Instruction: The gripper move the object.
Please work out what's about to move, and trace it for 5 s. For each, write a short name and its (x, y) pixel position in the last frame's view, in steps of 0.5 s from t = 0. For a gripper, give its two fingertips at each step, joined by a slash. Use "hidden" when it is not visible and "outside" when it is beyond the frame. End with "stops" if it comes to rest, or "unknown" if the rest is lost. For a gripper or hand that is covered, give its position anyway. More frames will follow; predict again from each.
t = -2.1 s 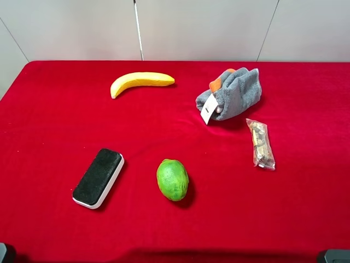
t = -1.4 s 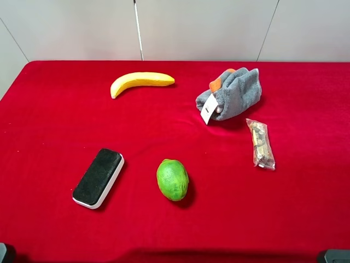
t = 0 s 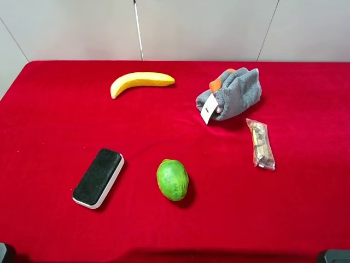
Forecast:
black robot gripper: outside outside outside outside (256, 40)/(251, 31) (208, 29)/(202, 22) (173, 33)/(167, 27) (152, 45)/(147, 39) (146, 57)/(141, 52) (141, 69)/(137, 64) (136, 82)/(133, 77)

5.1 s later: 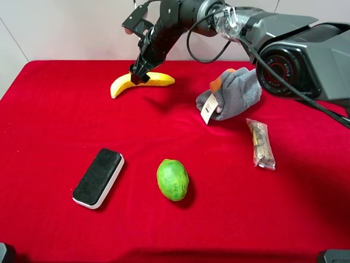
yellow banana: (140, 81) (140, 81) (140, 81) (139, 81) (138, 82) (137, 82) (136, 70) (137, 66) (144, 72) (160, 89) (173, 113)
black robot gripper: (135, 84)/(132, 79) (139, 89)/(136, 82) (140, 90)/(139, 82) (140, 90)/(142, 80) (140, 91)/(144, 79) (140, 91)/(144, 78) (138, 79)/(143, 66) (139, 73)/(144, 61) (145, 78)/(150, 66) (160, 98)/(166, 85) (171, 123)/(178, 110)

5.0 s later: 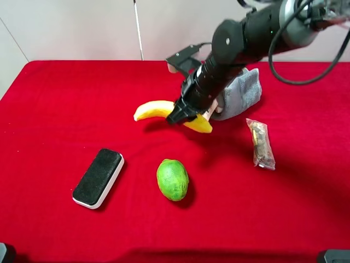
yellow banana: (173, 113) (180, 127) (183, 133) (183, 133) (184, 134) (185, 138) stops
black robot gripper: (171, 123)/(178, 110) (176, 139)/(184, 125) (178, 146)/(187, 132) (178, 147)/(187, 133) (178, 146)/(186, 134) (178, 148)/(182, 139) (178, 146)/(176, 139) (186, 136)/(184, 129) (214, 137)/(211, 129) (246, 147)/(242, 139) (283, 175)/(278, 165)

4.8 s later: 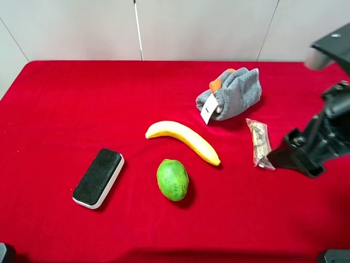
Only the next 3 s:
black robot gripper: (274, 166)/(268, 157) (303, 187)/(298, 177) (330, 190)/(326, 180) (343, 185)/(341, 173) outside outside outside

